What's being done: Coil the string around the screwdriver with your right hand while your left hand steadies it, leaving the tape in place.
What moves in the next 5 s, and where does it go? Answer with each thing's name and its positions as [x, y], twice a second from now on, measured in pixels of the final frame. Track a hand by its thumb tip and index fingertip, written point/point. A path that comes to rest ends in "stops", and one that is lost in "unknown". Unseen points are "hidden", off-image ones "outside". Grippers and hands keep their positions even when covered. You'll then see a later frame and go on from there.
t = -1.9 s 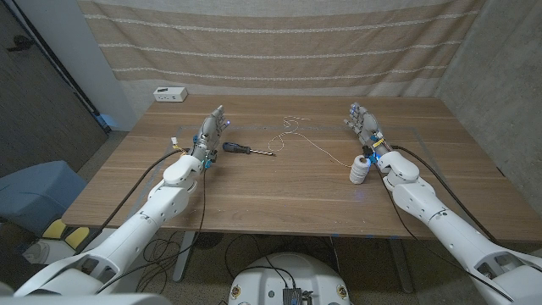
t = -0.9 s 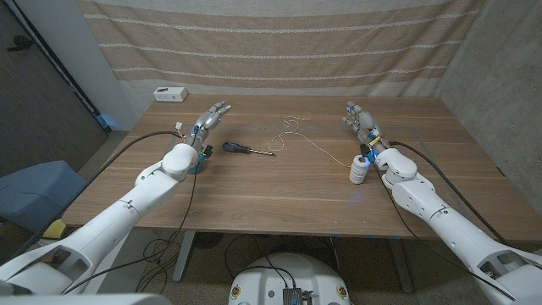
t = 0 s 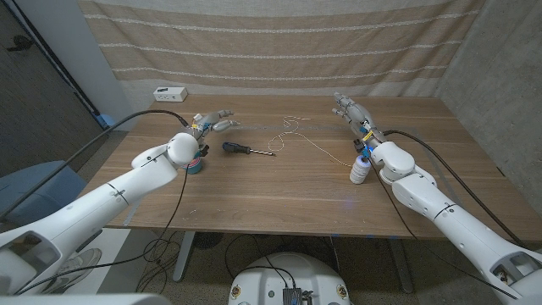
black-handled screwdriver: [246, 150] [246, 150] [246, 150] [246, 150] [246, 150] [246, 150] [246, 150] [246, 148] [247, 146] [247, 136] [249, 129]
left robot hand: [239, 124]/[233, 113] [240, 129]/[236, 118] [238, 137]/[238, 123] [236, 143]/[237, 128] [237, 147]/[239, 132] [238, 150]/[242, 136] [239, 153]/[244, 140] [239, 153]/[247, 147] [239, 150]/[247, 146] [240, 140]/[248, 136] [241, 134]/[250, 129]
right robot hand: [333, 110]/[335, 94] [326, 107]/[328, 90] [321, 105]/[323, 88] [319, 104]/[321, 87] [320, 105]/[322, 87] [322, 105]/[325, 87] [323, 105]/[325, 87] [323, 104]/[325, 86] [325, 104]/[326, 87] [328, 105]/[328, 88] [318, 101]/[326, 90]

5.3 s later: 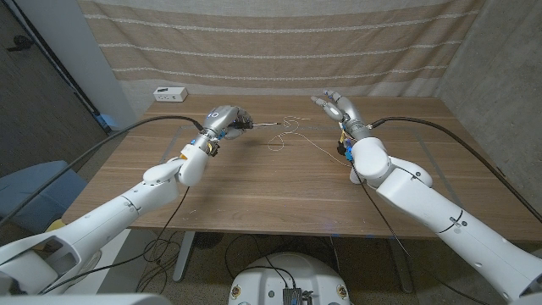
spool of white string: [360, 169] [360, 169] [360, 169] [360, 169] [359, 170] [356, 174] [356, 175] [361, 167] [353, 147] [338, 139] [331, 139]
right robot hand: [312, 98]/[324, 91] [324, 118]/[340, 111] [337, 130]/[355, 122] [340, 141]/[357, 132] [339, 160]/[348, 147] [346, 170]/[347, 156] [350, 172]/[352, 161] [358, 165]/[358, 150] [352, 144]/[348, 125] [337, 135]/[331, 119] [329, 135]/[323, 120]

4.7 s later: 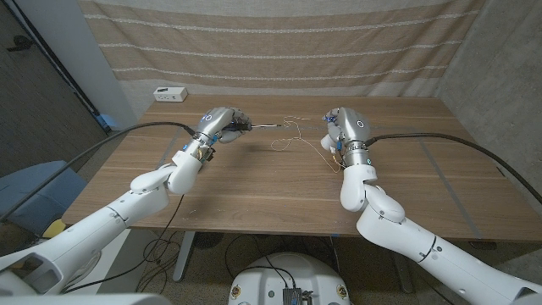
spool of white string: [333, 138] [329, 140] [329, 141] [329, 142] [330, 144] [330, 145] [330, 145] [330, 145] [327, 145] [331, 138] [321, 127]
right robot hand: [331, 134]/[324, 119] [327, 136]/[323, 120] [323, 135]/[324, 123] [320, 134]/[326, 125] [316, 131]/[328, 124] [319, 132]/[332, 122] [322, 134]/[332, 123] [325, 140]/[329, 129] [321, 144]/[320, 130] [326, 140]/[328, 125] [320, 128]/[323, 114]

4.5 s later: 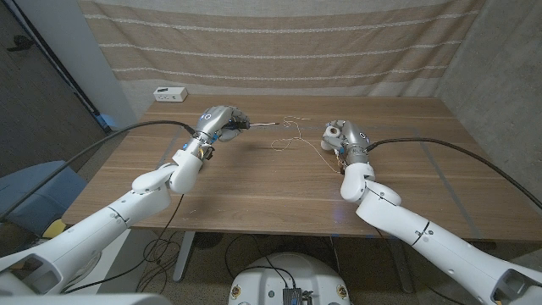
black-handled screwdriver: [246, 125] [245, 122] [244, 119] [245, 116] [249, 117] [253, 118] [253, 118] [250, 118] [247, 114] [241, 106] [245, 104]
spool of white string: [331, 138] [321, 127] [311, 116] [299, 106] [279, 97] [259, 89] [255, 82] [267, 76] [279, 80] [294, 99] [294, 119]
left robot hand: [240, 130]/[248, 125] [239, 127]/[247, 122] [238, 124]/[246, 118] [239, 122]/[246, 115] [243, 122]/[251, 116] [248, 123]/[255, 117] [249, 123]/[255, 117] [246, 123]/[252, 116] [243, 121]/[248, 113] [237, 113]/[240, 104] [240, 111]/[244, 102]
right robot hand: [326, 140]/[328, 125] [320, 128]/[323, 114] [313, 116]/[318, 103] [304, 105]/[310, 92] [284, 95]/[288, 82] [265, 86]/[266, 73] [261, 78]/[262, 65] [271, 73]/[275, 62] [282, 78]/[288, 68] [296, 96]/[301, 87] [296, 115]/[301, 107]

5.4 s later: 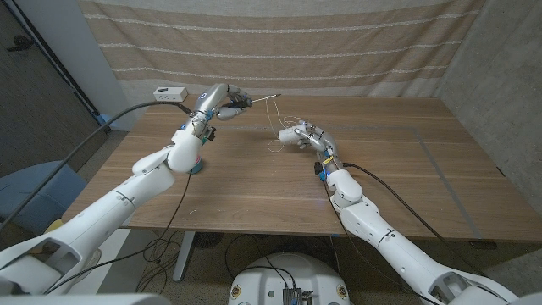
black-handled screwdriver: [248, 103] [252, 103] [256, 104] [257, 105] [259, 107] [261, 110] [262, 111] [261, 110] [260, 109] [258, 104] [256, 99]
spool of white string: [292, 135] [290, 137] [285, 135] [275, 126] [266, 107] [269, 85] [286, 70] [301, 72] [309, 86] [318, 102] [323, 120]
left robot hand: [243, 109]/[249, 101] [248, 109]/[254, 102] [251, 110]/[258, 103] [252, 111]/[260, 104] [253, 114]/[262, 106] [255, 116]/[263, 109] [256, 117]/[263, 110] [256, 116]/[263, 109] [255, 115]/[262, 108] [253, 110]/[260, 103] [251, 105]/[258, 97]
right robot hand: [296, 130]/[300, 122] [294, 134]/[297, 123] [291, 134]/[292, 120] [283, 124]/[281, 107] [274, 106]/[271, 87] [276, 84]/[275, 65] [291, 68]/[294, 53] [305, 70]/[311, 59] [313, 84]/[319, 74] [320, 99]/[327, 90] [325, 116]/[332, 108]

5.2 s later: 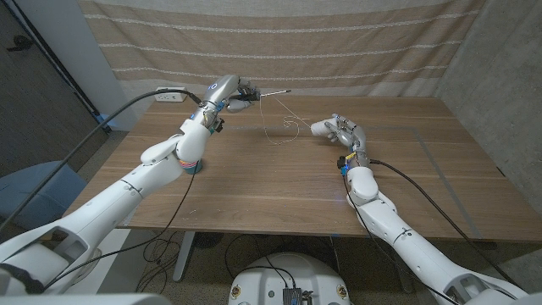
black-handled screwdriver: [256, 97] [258, 96] [261, 99] [263, 102] [264, 105] [265, 108] [265, 108] [266, 105] [267, 101] stops
spool of white string: [324, 127] [319, 139] [308, 133] [300, 121] [298, 103] [301, 82] [310, 68] [319, 85] [324, 105] [325, 121] [318, 129]
left robot hand: [251, 103]/[257, 95] [253, 102]/[260, 94] [255, 104]/[263, 97] [257, 107]/[265, 101] [258, 110]/[266, 104] [259, 113]/[267, 107] [260, 114]/[267, 108] [261, 110]/[267, 103] [261, 107]/[268, 99] stops
right robot hand: [326, 124]/[334, 115] [324, 136]/[327, 126] [316, 130]/[315, 118] [311, 118]/[305, 104] [311, 101]/[304, 86] [313, 80]/[309, 66] [320, 66]/[318, 55] [327, 83]/[328, 75] [331, 103]/[334, 96] [331, 118]/[334, 112] [326, 125]/[326, 118]

